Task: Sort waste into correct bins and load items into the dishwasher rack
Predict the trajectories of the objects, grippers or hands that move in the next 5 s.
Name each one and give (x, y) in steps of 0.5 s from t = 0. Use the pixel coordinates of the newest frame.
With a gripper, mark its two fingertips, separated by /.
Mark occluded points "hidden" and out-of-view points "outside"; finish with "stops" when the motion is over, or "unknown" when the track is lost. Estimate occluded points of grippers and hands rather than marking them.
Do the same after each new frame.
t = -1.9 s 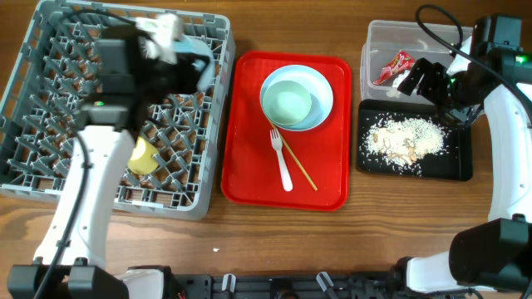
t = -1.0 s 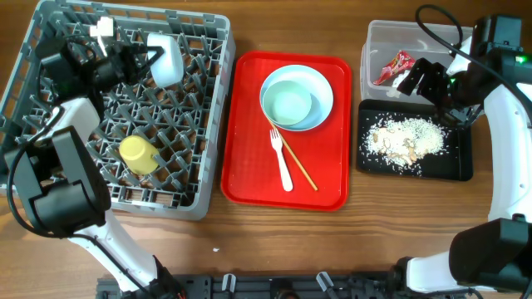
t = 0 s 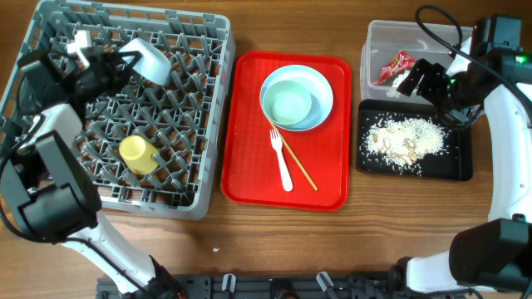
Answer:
light blue bowl: (146, 61) (136, 58) (139, 66) (141, 74) (141, 76) stops
pale green bowl: (287, 103) (287, 103) (287, 103) (287, 103) (287, 103) (287, 103) (287, 103) (285, 102) (280, 101) (262, 75) (218, 50)
robot's left gripper: (141, 59)/(141, 56) (127, 65)/(126, 62) (131, 74)/(128, 62) (132, 84)/(128, 60) (153, 89)/(172, 67) (237, 79)/(274, 86) (291, 81)/(322, 98) (293, 109)/(307, 117) (299, 107)/(299, 107) (290, 75)/(290, 75) (217, 47)/(217, 47)

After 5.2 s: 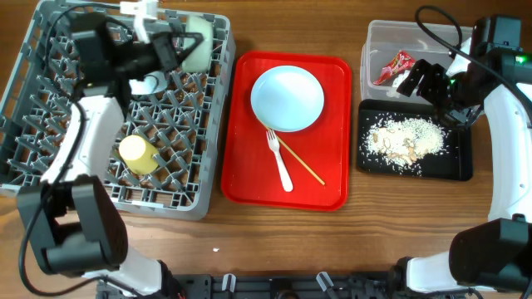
pale green bowl: (197, 44) (191, 49) (184, 53) (185, 50) (183, 38) (179, 32) (176, 42) (174, 52) (173, 57) stops
robot's left gripper: (199, 36)/(199, 36) (187, 36)/(187, 36) (186, 42)/(186, 42) (185, 43)/(185, 43) (181, 28)/(181, 28) (178, 20)/(178, 20) (187, 33)/(187, 33) (163, 39)/(163, 31) (156, 46)/(158, 26) (143, 51)/(159, 28) (191, 78)/(229, 69)

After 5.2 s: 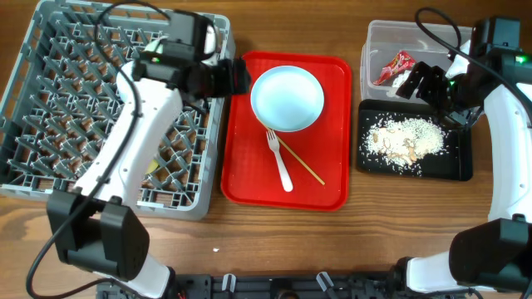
white plastic fork: (279, 160) (279, 160) (279, 161) (274, 165) (269, 167) (268, 167) (262, 158) (247, 133) (194, 105) hidden hidden
robot's left gripper: (211, 89)/(250, 84) (240, 142)/(275, 137) (248, 158)/(281, 156) (258, 161)/(272, 161) (263, 161)/(267, 161) (266, 160)/(266, 160) (261, 155)/(261, 155) (244, 121)/(244, 121) (195, 93)/(195, 93) (196, 97)/(208, 101) (240, 104)/(272, 101)

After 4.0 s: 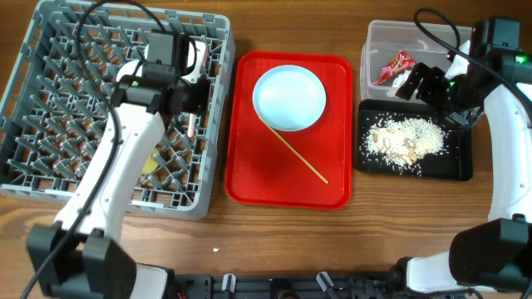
wooden chopstick: (293, 149) (293, 149) (293, 149) (293, 149) (293, 149) (293, 149) (293, 149) (287, 154) (287, 157) (270, 143) (254, 129)
robot's left gripper: (195, 93)/(195, 93) (196, 97)/(208, 101) (240, 104)/(272, 101) (277, 130)/(294, 125) (280, 116)/(300, 108) (279, 139)/(295, 133) (279, 151)/(291, 147) (281, 153)/(288, 150) (284, 152)/(285, 152) (280, 151)/(280, 151) (248, 117)/(249, 117)

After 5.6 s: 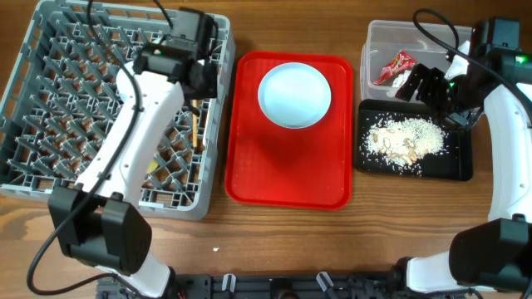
light blue plate: (294, 96) (294, 96) (294, 96) (294, 96) (294, 96) (292, 93) (286, 92) (278, 92) stops
wooden chopstick: (194, 100) (199, 100) (200, 98) (202, 96) (203, 93) (203, 94) (203, 94) stops
robot's left gripper: (194, 85)/(194, 85) (198, 88)/(198, 88) (194, 93)/(208, 95) (231, 56)/(259, 63) (298, 90)/(317, 108) (304, 110)/(316, 125) (305, 117)/(305, 118) (300, 117)/(300, 117) (302, 102)/(302, 102) (293, 92)/(309, 110) (299, 97)/(316, 112)

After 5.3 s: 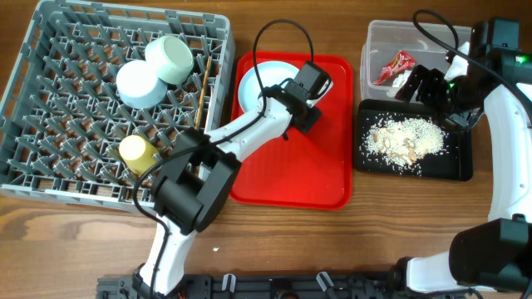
light blue plate: (274, 93) (271, 84) (263, 87) (259, 81) (255, 71) (235, 63) (222, 60) (213, 62) (211, 75) (209, 84) (209, 86)
robot's left gripper: (293, 102)/(309, 116) (288, 110)/(289, 111) (285, 110)/(285, 110) (287, 99)/(287, 99) (285, 89)/(285, 89) (266, 75)/(266, 75) (243, 55)/(244, 55) (222, 46)/(222, 46) (207, 60)/(207, 60) (180, 65)/(207, 52) (157, 82)/(198, 71)
robot's right gripper: (397, 96)/(435, 118) (397, 96)/(435, 118) (398, 96)/(435, 118) (397, 96)/(435, 118) (397, 96)/(435, 119) (397, 96)/(435, 119) (397, 97)/(435, 120) (397, 98)/(434, 120) (397, 98)/(435, 120) (397, 99)/(435, 120) (374, 64)/(415, 74)

